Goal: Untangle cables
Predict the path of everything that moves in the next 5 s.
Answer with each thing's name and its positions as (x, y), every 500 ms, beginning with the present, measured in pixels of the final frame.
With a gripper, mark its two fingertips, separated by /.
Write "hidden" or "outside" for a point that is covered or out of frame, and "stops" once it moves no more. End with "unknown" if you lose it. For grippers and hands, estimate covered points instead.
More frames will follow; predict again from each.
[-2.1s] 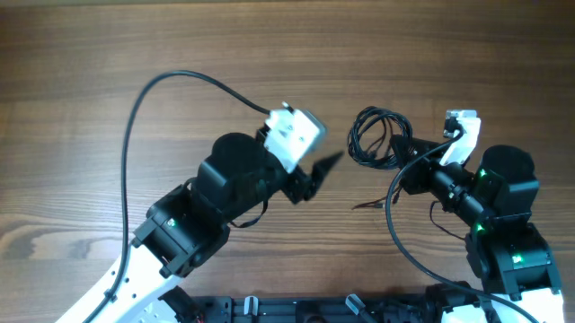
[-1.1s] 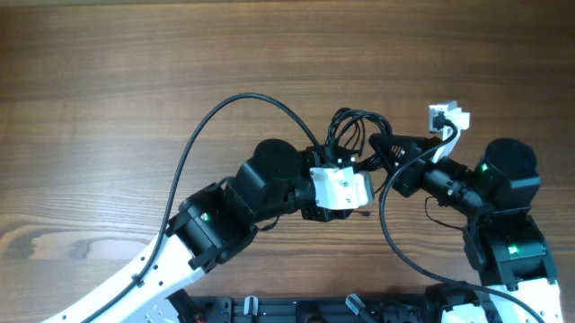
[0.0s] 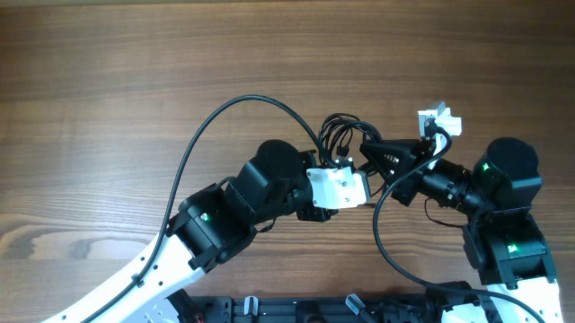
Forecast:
thick black cable: (349, 144) (356, 144) (346, 132) (330, 122) (332, 124) (355, 139) (351, 145) (352, 151) (360, 149) (360, 140) (358, 130)
thin black cable: (350, 156) (347, 161) (354, 144) (349, 141) (346, 141) (345, 147) (338, 158) (338, 167) (323, 165) (324, 162) (329, 159)
robot's left gripper: (354, 173)/(354, 173) (352, 153)/(352, 154) (295, 113)/(296, 114) (272, 103)/(272, 103) (247, 120)/(247, 120) (212, 154)/(227, 125) (273, 150)/(319, 182) (306, 163)/(306, 163) (245, 123)/(245, 123) (237, 129)/(288, 122) (303, 134)/(347, 132)
robot's right gripper: (362, 146)/(363, 145) (372, 144)/(372, 144) (371, 143)/(371, 142) (369, 139)/(370, 139) (367, 142)/(367, 141) (382, 125)/(383, 125) (368, 136)/(368, 135) (368, 140)/(369, 139) (376, 136)/(377, 135) (378, 124)/(379, 123) (374, 116)/(375, 115)

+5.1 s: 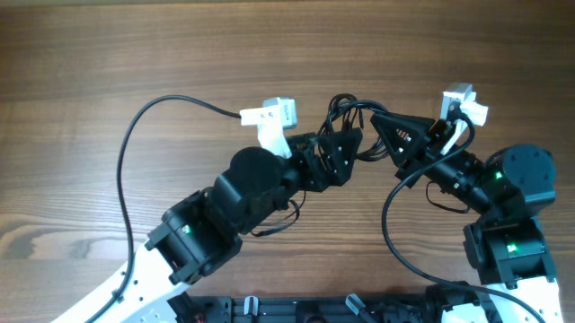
thick black cable: (358, 128) (357, 130) (346, 129) (350, 139) (354, 149) (341, 152) (331, 138) (305, 120) (296, 130) (340, 153) (324, 144)
thin black cable: (330, 159) (328, 160) (317, 164) (323, 167) (328, 170) (325, 168) (317, 161) (305, 139) (298, 158) (333, 171) (325, 163)
robot's left gripper: (316, 135)/(358, 133) (341, 133)/(354, 132) (338, 125)/(339, 125) (319, 115)/(319, 115) (352, 146)/(352, 146) (321, 129)/(321, 129) (303, 127)/(303, 127) (278, 122)/(278, 122) (275, 125)/(275, 125) (333, 152)/(333, 152) (312, 139)/(312, 139)
robot's right gripper: (374, 116)/(375, 115) (372, 118)/(373, 118) (368, 147)/(377, 143) (359, 146)/(378, 130) (362, 143)/(370, 134) (360, 148)/(360, 147) (364, 126)/(364, 126) (381, 137)/(382, 137) (346, 170)/(367, 130) (347, 177)/(360, 139) (358, 148)/(358, 147)

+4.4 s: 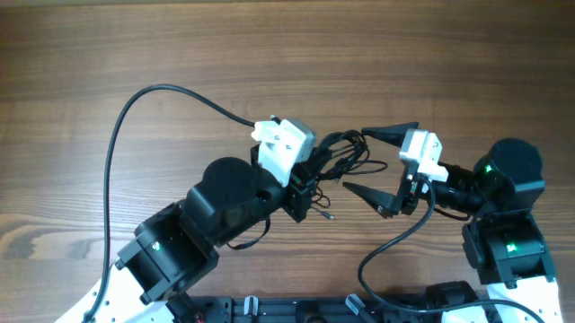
thick black cable: (343, 154) (327, 146) (313, 137) (303, 124) (293, 112) (298, 112) (312, 120) (330, 133) (342, 137) (335, 136) (325, 134)
thin black cable: (334, 172) (327, 164) (318, 156) (307, 144) (295, 132) (300, 130) (317, 135) (333, 146) (338, 154) (334, 152) (327, 148)
robot's left gripper: (330, 151)/(330, 152) (326, 143)/(326, 143) (278, 128)/(278, 128) (285, 126)/(285, 126) (290, 114)/(290, 114) (270, 104)/(270, 104) (294, 115)/(294, 115) (317, 128)/(317, 128) (338, 133)/(338, 133) (343, 135)/(343, 135) (337, 137)/(337, 137)
robot's right gripper: (345, 182)/(362, 133) (356, 153)/(356, 152) (365, 136)/(365, 136) (382, 141)/(383, 141) (366, 154)/(367, 155) (359, 133)/(377, 128) (348, 142)/(379, 98) (349, 135)/(378, 87) (361, 119)/(361, 118) (354, 135)/(367, 111) (360, 124)/(360, 123)

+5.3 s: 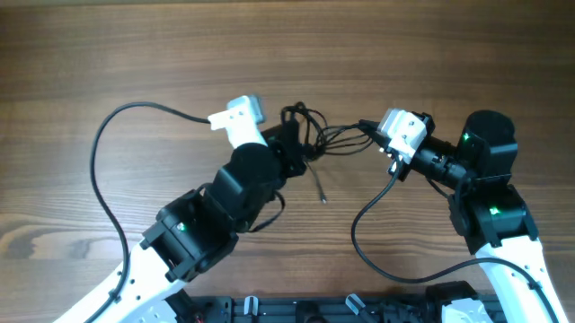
thick black cable: (318, 133) (316, 125) (314, 118) (231, 108) (306, 121) (315, 118) (270, 115) (289, 135) (323, 162) (353, 178) (370, 166)
thin black cable: (323, 146) (308, 135) (292, 125) (243, 125) (319, 135) (332, 135) (329, 135) (338, 150) (348, 170) (359, 185) (359, 179)
robot's left gripper: (295, 122)/(295, 122) (277, 119)/(277, 119) (250, 112)/(250, 112) (223, 105)/(223, 105) (304, 120)/(304, 120) (335, 118)/(335, 118) (265, 109)/(265, 109) (289, 127)/(289, 127) (332, 179)/(332, 179) (359, 175)/(361, 181) (325, 123)/(355, 156)
robot's right gripper: (360, 125)/(360, 124) (392, 106)/(393, 106) (378, 139)/(378, 145) (366, 125)/(385, 152) (338, 163)/(360, 127) (341, 153)/(341, 153) (405, 131)/(405, 131) (361, 144)/(402, 136) (351, 181)/(385, 140) (361, 170)/(362, 168) (379, 151)/(379, 151)

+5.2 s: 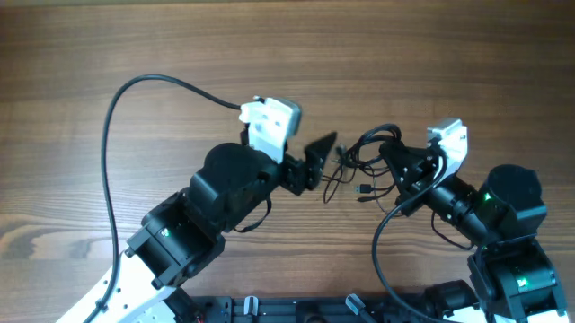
thick black cable: (376, 157) (375, 158) (369, 168) (364, 178) (366, 182) (364, 178) (355, 177) (342, 154) (341, 134) (357, 137) (363, 154)
thin black cable: (356, 172) (358, 172) (358, 184) (355, 183) (357, 183) (355, 182) (358, 187) (341, 174) (338, 165) (344, 167) (350, 178)
robot's left gripper: (296, 115)/(333, 133) (320, 133)/(350, 162) (325, 139)/(352, 171) (311, 144)/(338, 178) (327, 145)/(351, 177) (344, 161)/(362, 193) (354, 171)/(358, 178) (337, 146)/(337, 146) (329, 122)/(330, 122) (354, 134)/(354, 134) (359, 141)/(359, 141)
robot's right gripper: (382, 146)/(383, 146) (374, 149)/(374, 149) (367, 158)/(367, 158) (359, 169)/(359, 169) (358, 170)/(358, 169) (356, 157)/(356, 156) (354, 158)/(354, 158) (341, 180)/(369, 131) (340, 183)/(357, 138) (337, 195)/(345, 147) (340, 168)/(340, 167)

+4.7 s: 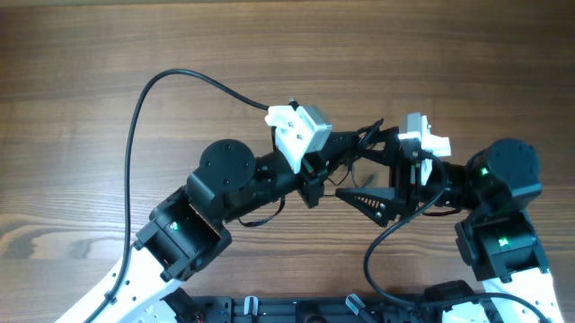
thick black cable: (364, 143) (363, 161) (329, 140) (296, 132) (283, 127) (227, 101) (228, 99) (284, 92) (346, 83) (386, 92) (379, 77)
thin black cable: (346, 170) (352, 183) (316, 159) (292, 149) (282, 145) (256, 178) (249, 195) (274, 184) (304, 169) (317, 177) (321, 166)
robot's left gripper: (357, 138)/(357, 138) (352, 136)/(353, 136) (278, 106)/(279, 106) (216, 91)/(216, 91) (207, 82)/(207, 82) (193, 79)/(193, 79) (211, 81)/(211, 81) (229, 46)/(229, 46) (337, 58)/(337, 58) (392, 87)/(392, 87) (369, 67)/(369, 67)
robot's right gripper: (337, 190)/(343, 147) (340, 169)/(340, 168) (343, 166)/(343, 165) (348, 166)/(348, 165) (347, 163)/(347, 163) (369, 161)/(382, 161) (345, 167)/(361, 153) (338, 173)/(348, 133) (341, 174)/(348, 121) (338, 159)/(342, 125) (328, 136)/(332, 130)

